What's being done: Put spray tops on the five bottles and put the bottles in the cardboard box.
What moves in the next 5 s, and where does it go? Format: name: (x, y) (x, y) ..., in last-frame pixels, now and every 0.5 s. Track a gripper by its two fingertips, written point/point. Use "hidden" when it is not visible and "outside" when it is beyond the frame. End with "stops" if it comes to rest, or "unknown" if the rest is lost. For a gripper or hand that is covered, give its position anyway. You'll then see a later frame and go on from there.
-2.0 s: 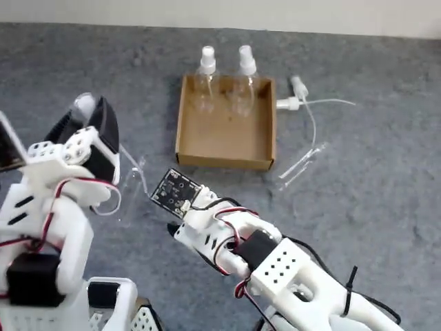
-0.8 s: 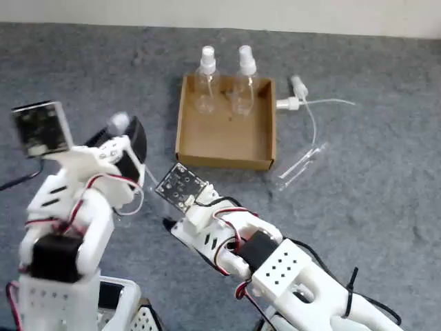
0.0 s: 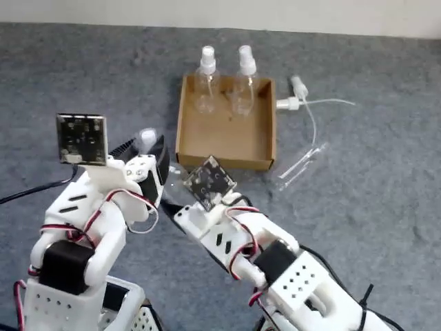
white spray top with tube: (163, 160) (164, 165) (165, 166) (178, 141) (179, 121) (167, 79) (197, 108) (229, 94) (248, 94) (243, 102) (242, 103)
clear plastic bottle: (183, 190) (183, 187) (184, 187) (194, 167) (193, 146) (181, 109) (198, 130) (231, 117) (247, 115) (243, 122) (241, 123)
left gripper: (138, 137)/(163, 135) (140, 145)/(165, 144) (141, 147)/(165, 147) (124, 146)/(164, 148) (102, 154)/(146, 158) (143, 160)/(193, 181) (146, 157)/(196, 173) (130, 161)/(175, 173) (103, 174)/(130, 175) stops
right gripper: (161, 200)/(192, 177) (163, 196)/(192, 174) (163, 199)/(192, 174) (173, 172)/(205, 153) (172, 152)/(203, 134) (158, 116)/(192, 103) (171, 129)/(208, 114) (209, 113)/(244, 103) (229, 108)/(260, 103) (226, 114)/(256, 110) (225, 115)/(255, 112)

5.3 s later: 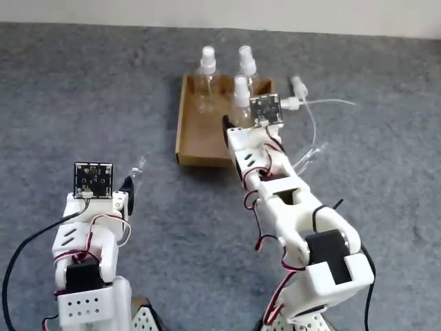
white spray top with tube: (242, 103) (243, 103) (249, 104) (250, 106) stops
white spray top with tube: (307, 106) (307, 106) (307, 106) (307, 106) (307, 106) (307, 106) (307, 106) hidden hidden (316, 111) (316, 111)
white spray top with tube: (307, 103) (307, 103) (307, 103) (307, 103) (307, 103) (307, 103) (307, 103) (307, 103) (307, 110) (316, 147) (316, 147)
right gripper: (225, 115)/(255, 112) (227, 114)/(258, 111) (230, 114)/(264, 111) (232, 110)/(266, 107) (244, 103)/(279, 101) (316, 117)/(346, 118) (313, 88)/(340, 89) (284, 77)/(310, 79) (298, 97)/(319, 99) (314, 131)/(331, 134) (310, 119)/(327, 121)

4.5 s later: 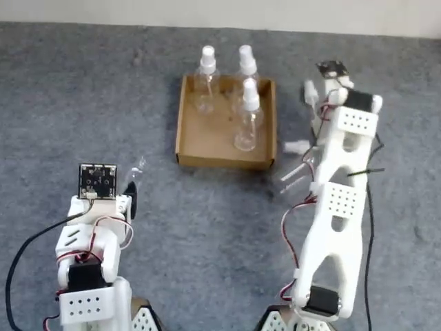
white spray top with tube: (316, 111) (316, 111) (316, 111) (316, 110) hidden hidden (218, 237) (210, 234) (202, 231) stops
clear plastic bottle: (302, 173) (302, 173) (301, 173) (303, 175) (311, 187) hidden (312, 189) hidden hidden hidden hidden
left gripper: (107, 177)/(133, 181) (108, 177)/(133, 181) (108, 177)/(133, 181) (108, 177)/(134, 181) (108, 178)/(133, 181) (105, 181)/(130, 186) (96, 188)/(121, 192) (96, 193)/(122, 199) (96, 197)/(123, 206) stops
right gripper: (314, 131)/(331, 134) (310, 119)/(327, 121) (306, 106)/(323, 108) (307, 98)/(324, 99) (313, 110)/(330, 111) (257, 155)/(274, 150) (195, 207)/(210, 197) (231, 196)/(250, 186) (267, 185)/(289, 174) (283, 191)/(299, 175) (299, 198)/(308, 176)

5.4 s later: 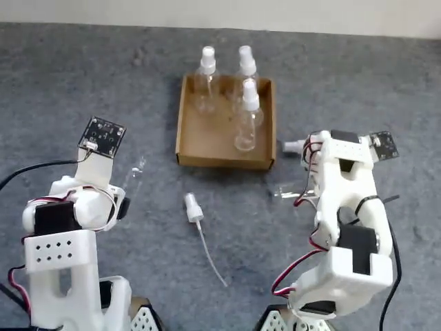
white spray top with tube: (202, 231) (202, 231) (202, 231) (186, 234) (167, 237) (154, 232) (135, 220) (114, 206) (114, 188) (120, 169) (125, 150)
clear plastic bottle: (307, 192) (321, 194) (335, 203) (334, 212) (331, 218) hidden hidden hidden hidden hidden (201, 217)
left gripper: (97, 198)/(124, 207) (124, 195)/(152, 202) (161, 193)/(188, 202) (172, 200)/(192, 208) (172, 205)/(187, 212) (162, 198)/(177, 207) (141, 182)/(159, 186) (117, 164)/(138, 162) (108, 146)/(132, 143) (102, 129)/(129, 125) (96, 112)/(125, 107)
right gripper: (311, 203)/(316, 177) (305, 197)/(323, 177) (313, 200)/(336, 184) (312, 207)/(336, 194) (311, 213)/(336, 205) (324, 218)/(349, 215) (302, 206)/(327, 199) (270, 189)/(296, 176) (240, 198)/(266, 180) (209, 212)/(236, 190) (179, 226)/(207, 200)

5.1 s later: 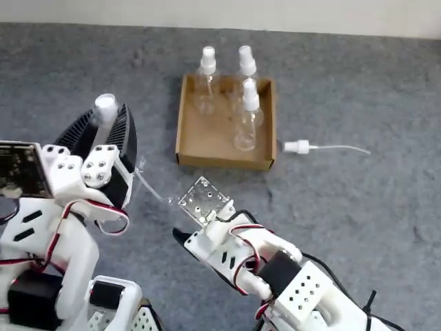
white spray top with tube: (126, 146) (140, 161) (153, 176) (144, 164) (135, 153) (144, 157) (157, 165) (170, 173) (182, 153) (194, 132) (192, 105)
clear plastic bottle: (201, 217) (202, 217) (203, 216) (197, 223) (192, 230) (191, 223) (192, 213) (193, 202) (198, 181) (202, 159) (196, 131)
left gripper: (95, 108)/(125, 103) (118, 120)/(146, 117) (141, 132)/(167, 130) (127, 119)/(152, 116) (112, 107)/(137, 102) (119, 118)/(144, 114) (131, 135)/(156, 133) (144, 152)/(168, 151) (134, 152)/(161, 152) (124, 153)/(153, 154) (133, 160)/(173, 168)
right gripper: (173, 229)/(201, 202) (173, 228)/(202, 201) (172, 228)/(202, 201) (168, 235)/(198, 207) (164, 242)/(194, 214) (163, 235)/(193, 207) (162, 225)/(194, 197) (161, 215)/(194, 188) (169, 190)/(202, 167) (177, 165)/(210, 147) (174, 135)/(207, 121)

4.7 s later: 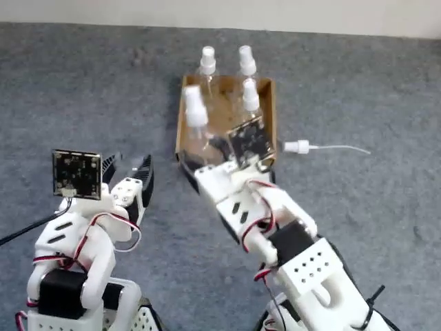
white spray top with tube: (199, 124) (187, 92) (177, 114) (193, 117) (196, 97) (196, 90) (201, 92) (201, 94) hidden hidden hidden
clear plastic bottle: (204, 150) (191, 119) (182, 138) (193, 136) (197, 116) (199, 110) (203, 112) (204, 114) hidden hidden hidden
left gripper: (120, 153)/(150, 154) (141, 164)/(187, 177) (149, 163)/(195, 183) (120, 169)/(160, 179) (83, 185)/(111, 186) (86, 194)/(112, 195) stops
right gripper: (180, 154)/(214, 139) (170, 123)/(203, 109) (156, 143)/(192, 128) (168, 136)/(203, 122) (177, 114)/(208, 103) (180, 106)/(210, 97) (185, 107)/(215, 98) (186, 108)/(217, 100) (188, 108)/(222, 99) (187, 108)/(225, 99) (185, 106)/(227, 97)

